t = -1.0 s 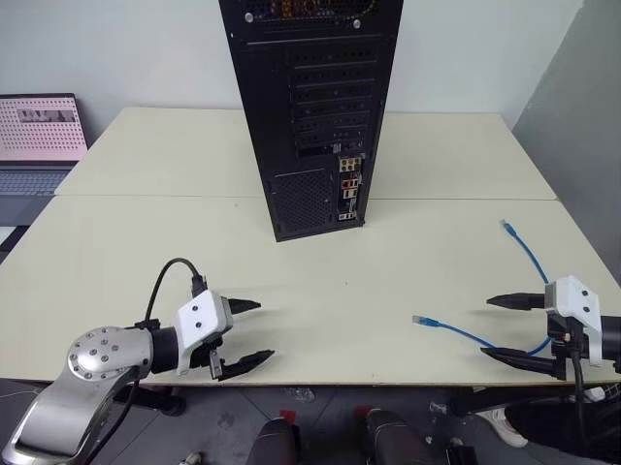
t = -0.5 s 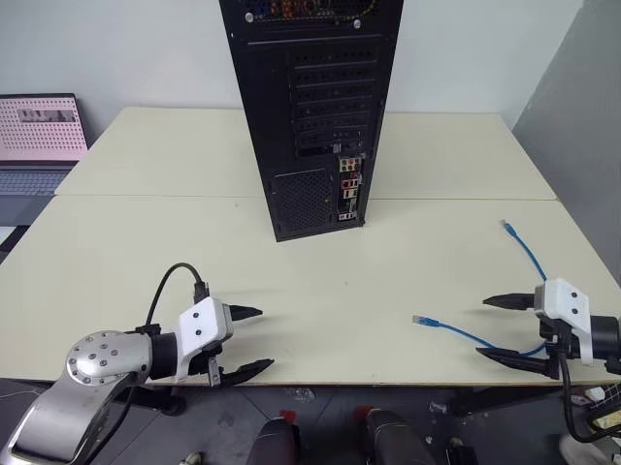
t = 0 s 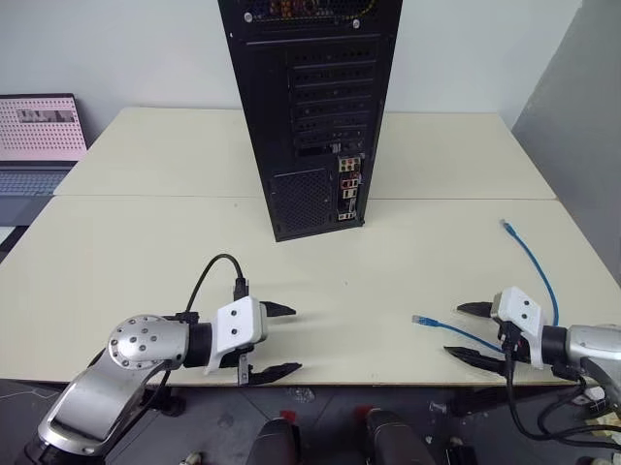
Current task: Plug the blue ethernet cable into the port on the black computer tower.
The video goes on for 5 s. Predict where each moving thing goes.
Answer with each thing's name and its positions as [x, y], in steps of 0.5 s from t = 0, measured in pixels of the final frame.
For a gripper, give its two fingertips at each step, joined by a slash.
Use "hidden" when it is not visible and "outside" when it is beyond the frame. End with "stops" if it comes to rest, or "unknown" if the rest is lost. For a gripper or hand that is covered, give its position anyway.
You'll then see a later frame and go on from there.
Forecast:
blue ethernet cable: [506, 306] [507, 306] [484, 297] [461, 292] [446, 292] [438, 293] [439, 294] [439, 294] [438, 292] [434, 288] [432, 287]
left gripper: [296, 312]/[302, 365] [301, 313]/[307, 365] [312, 304]/[321, 351] [327, 299]/[334, 335] [334, 302]/[338, 322] [339, 303]/[341, 315] [343, 301]/[344, 320] [343, 309]/[343, 317] [341, 298]/[340, 307] [340, 285]/[338, 295] [340, 280]/[338, 289]
right gripper: [456, 308]/[443, 347] [454, 319]/[447, 336] [423, 312]/[422, 320] [392, 304]/[392, 310] [377, 304]/[377, 311] [368, 305]/[368, 311] [370, 307]/[370, 313] [371, 308]/[371, 314] [376, 293]/[374, 310] [378, 277]/[374, 300] [363, 277]/[361, 292]

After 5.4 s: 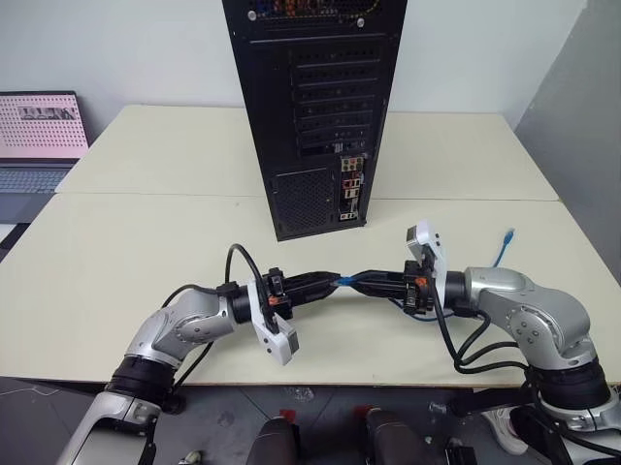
blue ethernet cable: [430, 286] [430, 286] [428, 266] [428, 254] [428, 253] [426, 252] [423, 252] [420, 251] [417, 250] [413, 248] [408, 246]
left gripper: [341, 275]/[339, 284] [329, 268]/[330, 291] [288, 227]/[316, 251] [269, 203]/[303, 227] [267, 198]/[300, 221] [268, 198]/[301, 223] stops
right gripper: [350, 277]/[350, 285] [350, 275]/[350, 282] [357, 225]/[353, 232] [359, 194]/[353, 199] [360, 189]/[354, 194] [358, 188]/[352, 193] [356, 189]/[350, 194] [352, 188]/[346, 193] [348, 187]/[342, 192] [343, 186]/[337, 190] [338, 184]/[332, 189]

